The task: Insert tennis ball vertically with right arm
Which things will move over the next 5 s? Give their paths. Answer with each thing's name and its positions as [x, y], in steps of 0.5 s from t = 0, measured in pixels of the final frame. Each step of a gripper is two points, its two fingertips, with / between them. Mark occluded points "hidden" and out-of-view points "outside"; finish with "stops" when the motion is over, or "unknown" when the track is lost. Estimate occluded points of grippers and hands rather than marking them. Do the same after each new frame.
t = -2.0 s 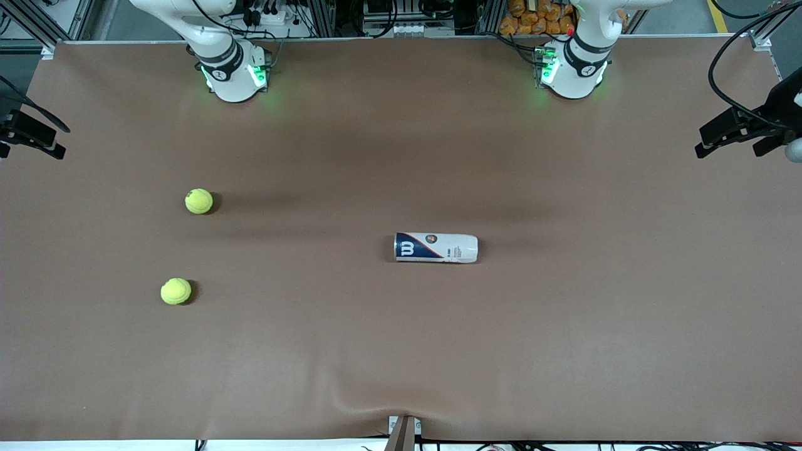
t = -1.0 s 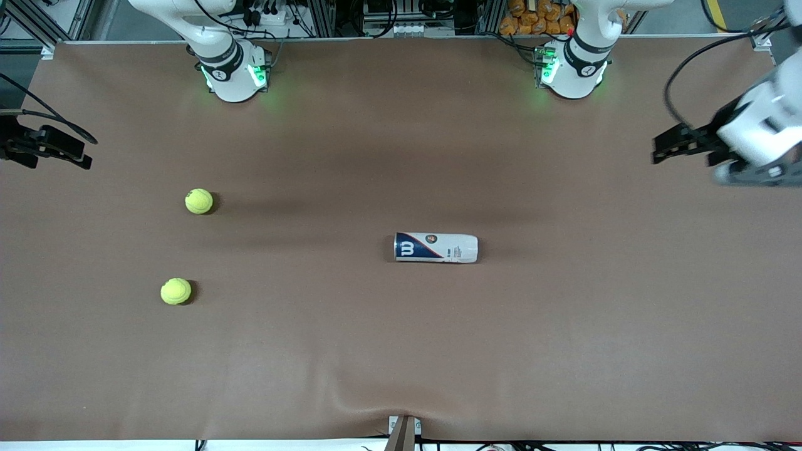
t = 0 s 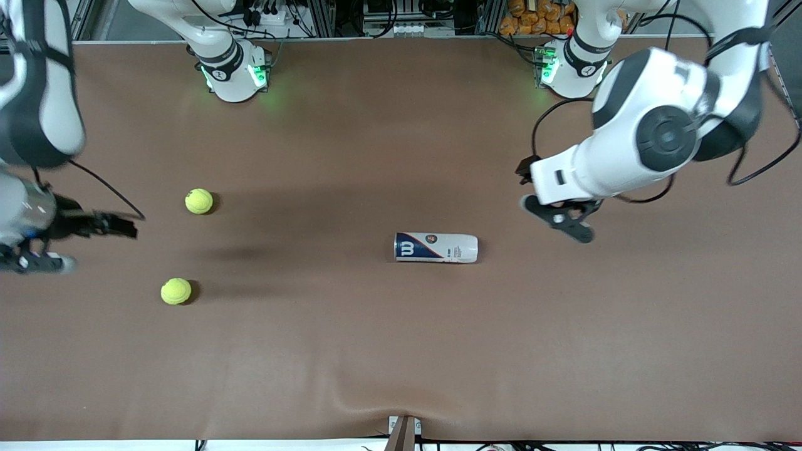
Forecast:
robot's left gripper: [523, 182]/[560, 205] [490, 206]/[508, 241] [463, 214]/[468, 250] [449, 230]/[452, 264] [445, 232]/[447, 266] [436, 233]/[437, 266] [435, 231]/[435, 263] [439, 230]/[438, 261] [439, 231]/[439, 263] [437, 235]/[437, 264] [436, 242]/[436, 263]
robot's right gripper: [93, 235]/[135, 236] [116, 258]/[154, 260] [116, 258]/[155, 260] [117, 258]/[155, 260] [117, 259]/[155, 260] [117, 259]/[155, 260] [117, 259]/[155, 260] [117, 259]/[155, 260] [116, 259]/[155, 261] [110, 258]/[149, 260] [125, 282]/[162, 284]

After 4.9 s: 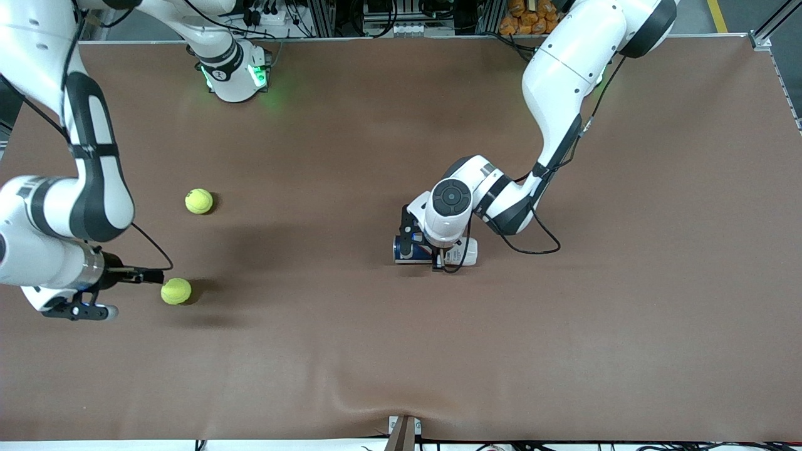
white and blue tennis ball can: [435, 251] [426, 252] [412, 255] [393, 259] [373, 258] [350, 247] [332, 233] [321, 223] [312, 214] stops
yellow tennis ball: [175, 291] [175, 291] [177, 291] [179, 291] [171, 296] [163, 297] [178, 274] [216, 235] [254, 196] [276, 189] [293, 197]
robot's left gripper: [436, 241]/[436, 263] [431, 244]/[431, 268] [410, 241]/[411, 267] [397, 252]/[397, 281] [379, 253]/[381, 282] [350, 243]/[354, 271] [314, 218]/[319, 244] [303, 208]/[310, 232] stops
robot's right gripper: [123, 278]/[160, 280] [139, 294]/[174, 296] [166, 289]/[197, 292] [166, 289]/[196, 293] [168, 294]/[190, 296] [154, 300]/[178, 303] [160, 287]/[185, 291] [197, 244]/[223, 249] [245, 193]/[273, 197] [269, 181]/[296, 189] [286, 194]/[311, 202]

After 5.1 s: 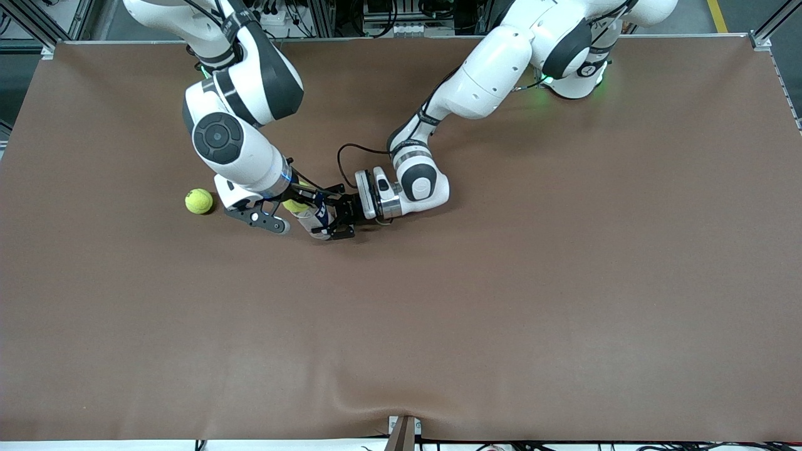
yellow tennis ball: [298, 199] [303, 204] [307, 209] stops
robot's right gripper: [288, 194]/[312, 203] [285, 195]/[317, 206] [282, 195]/[317, 207] [246, 202]/[281, 213] [210, 195]/[244, 204] [188, 202]/[221, 207] [176, 207]/[207, 209] [184, 200]/[214, 202] [183, 199]/[211, 199] [185, 200]/[206, 200] [183, 203]/[207, 204]

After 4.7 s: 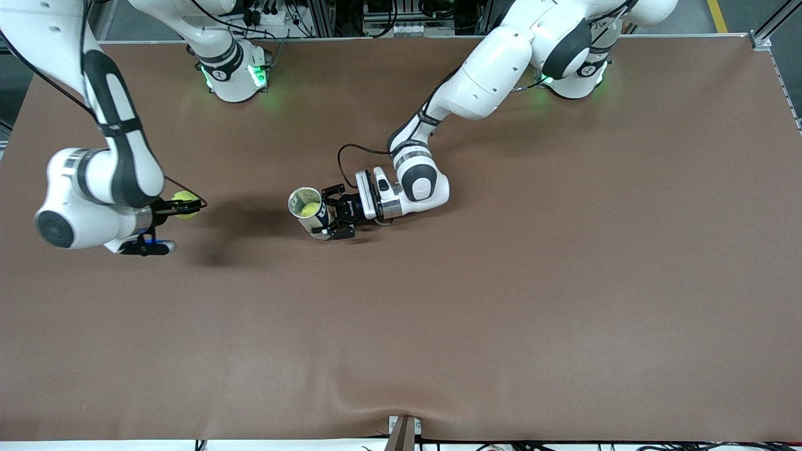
yellow tennis ball: [186, 204] [215, 204] [257, 199] [299, 193] [309, 197] [311, 208] stops
robot's left gripper: [307, 208]/[312, 231] [307, 208]/[312, 231] [307, 208]/[312, 231] [307, 208]/[312, 231] [307, 208]/[312, 231] [307, 208]/[312, 231] [313, 206]/[319, 237] [315, 204]/[322, 235] [328, 195]/[335, 226] [341, 183]/[349, 214] [362, 184]/[371, 215]
robot's right gripper: [176, 202]/[198, 202] [206, 201]/[228, 203] [264, 190]/[289, 198] [296, 185]/[320, 194] [296, 190]/[321, 200] [290, 189]/[324, 202] [262, 202]/[298, 213] [193, 210]/[230, 217] [130, 197]/[171, 199] [63, 177]/[108, 172] [27, 165]/[79, 161]

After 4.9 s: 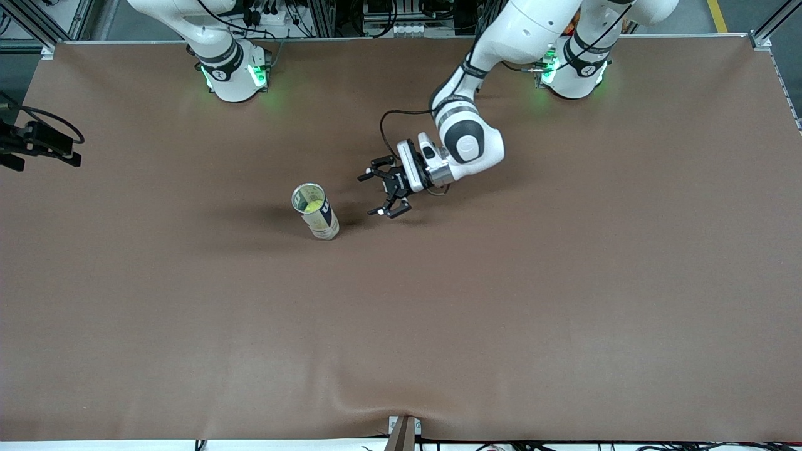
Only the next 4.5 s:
robot's left gripper: [359, 182]/[368, 213] [397, 207]/[404, 240] [434, 219]/[437, 255] [503, 233]/[503, 272] [556, 220]/[561, 259] [609, 182]/[639, 210] [645, 138]/[693, 150] [689, 127]/[744, 132] [690, 127]/[745, 126] [688, 137]/[743, 136]
robot's right gripper: [27, 167]/[79, 162] [46, 168]/[97, 167] [40, 168]/[93, 165] [39, 166]/[91, 165] [41, 164]/[93, 165] [48, 162]/[99, 164] [48, 158]/[98, 161] [66, 154]/[117, 154] stops

